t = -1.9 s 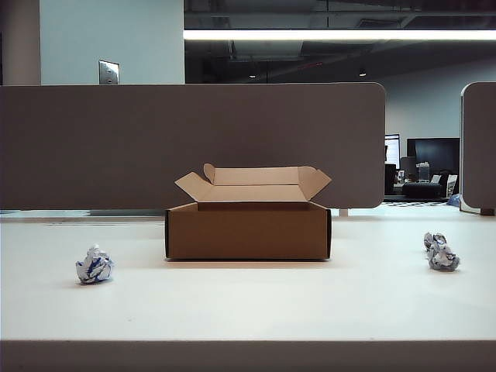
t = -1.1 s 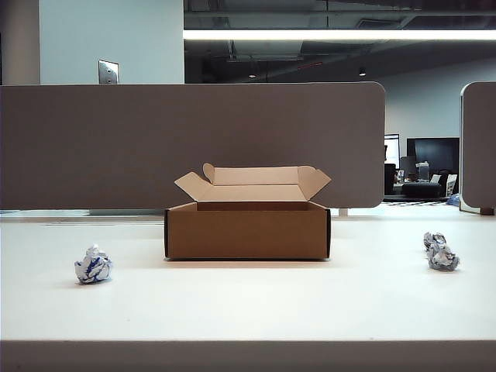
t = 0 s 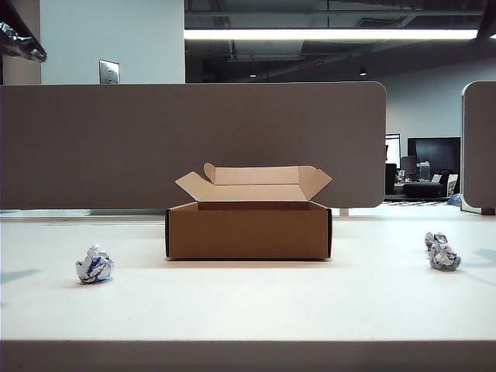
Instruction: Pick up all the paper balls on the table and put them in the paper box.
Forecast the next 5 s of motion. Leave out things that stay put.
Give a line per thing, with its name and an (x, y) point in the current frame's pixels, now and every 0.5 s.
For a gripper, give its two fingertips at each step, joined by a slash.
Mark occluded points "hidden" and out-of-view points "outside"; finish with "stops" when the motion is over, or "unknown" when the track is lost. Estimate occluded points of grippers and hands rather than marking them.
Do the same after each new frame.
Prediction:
crumpled paper ball with blue markings: (95, 266) (95, 266) (95, 266) (97, 263) (99, 259) (90, 266) (92, 264) (96, 262) (100, 261) (103, 260) (107, 260)
crumpled grey paper ball: (436, 243) (436, 243) (436, 243) (436, 243) (436, 243) (436, 243) (436, 243) (436, 243) (443, 243) (446, 243) (451, 244)
robot's left gripper: (39, 60)/(43, 58) (48, 137)/(69, 136) (77, 213)/(97, 210) (90, 267)/(108, 271) (89, 259)/(108, 267) (101, 233)/(121, 240) (96, 243)/(116, 251) (93, 262)/(105, 266) (89, 267)/(101, 271) (88, 268)/(101, 271) (98, 258)/(111, 261)
robot's right gripper: (482, 42)/(483, 42) (423, 119)/(467, 117) (419, 169)/(464, 165) (422, 184)/(468, 179) (422, 201)/(464, 196) (419, 198)/(462, 193) (420, 199)/(462, 194) (420, 200)/(463, 195) (428, 236)/(472, 232) (429, 240)/(467, 237) (437, 245)/(462, 243)

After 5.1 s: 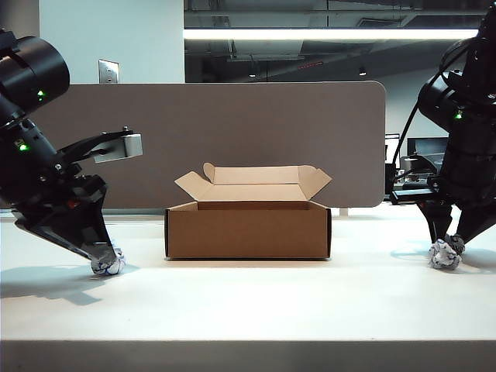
crumpled paper ball with blue markings: (108, 260) (108, 260) (112, 257) (114, 257) (116, 256) (113, 256) (113, 256) (108, 257) (108, 256) (105, 251) (136, 186)
crumpled grey paper ball: (453, 245) (455, 246) (456, 246) (456, 246) (456, 246) (456, 246) (456, 246) (456, 246) (456, 244) (455, 230) (433, 185)
robot's left gripper: (99, 258)/(111, 261) (99, 258)/(111, 261) (102, 255)/(110, 257) (117, 221)/(127, 222) (116, 234)/(131, 236) (125, 250)/(138, 251) (124, 251)/(135, 252) (116, 257)/(127, 259) (116, 259)/(124, 260) (114, 261)/(119, 262) (141, 190)/(147, 189)
robot's right gripper: (440, 245)/(461, 243) (443, 247)/(463, 245) (445, 246)/(461, 245) (446, 246)/(460, 245) (446, 246)/(460, 245) (446, 246)/(460, 245) (446, 246)/(460, 245) (446, 246)/(461, 245) (446, 246)/(461, 244) (447, 245)/(461, 243) (433, 191)/(447, 191)

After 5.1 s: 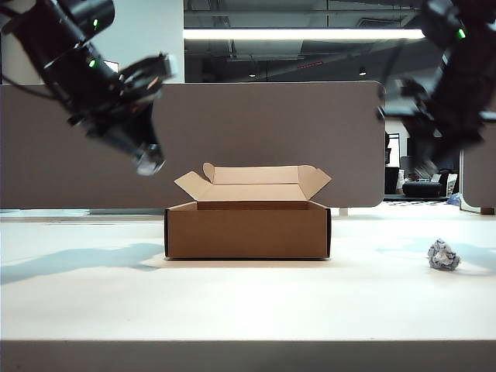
crumpled paper ball with blue markings: (148, 160) (189, 189) hidden hidden hidden hidden hidden hidden hidden hidden hidden
crumpled grey paper ball: (443, 257) (443, 257) (443, 257) (443, 257) (443, 257) (443, 257) (443, 257) (443, 257) (432, 246) (360, 159) hidden
robot's left gripper: (153, 164)/(159, 164) (192, 138)/(197, 136) (205, 151)/(219, 144) (172, 136)/(186, 130) (136, 155)/(151, 150) (78, 115)/(94, 109) outside/(12, 56) outside/(6, 54) outside/(6, 54) outside/(8, 53) outside/(11, 50)
robot's right gripper: (415, 170)/(429, 170) (302, 126)/(314, 128) (288, 150)/(307, 152) (384, 161)/(405, 157) (424, 191)/(448, 187) (448, 241)/(473, 236) (431, 235)/(459, 231) (439, 254)/(467, 249) (437, 258)/(452, 255) (371, 162)/(382, 163) (283, 142)/(311, 149)

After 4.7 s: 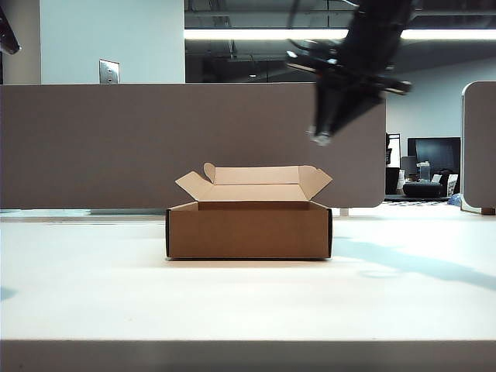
robot's left gripper: outside/(10, 51) outside outside outside outside outside outside outside outside outside unknown
robot's right gripper: (321, 134)/(331, 136) (294, 102)/(309, 107) outside outside outside outside outside outside outside outside unknown

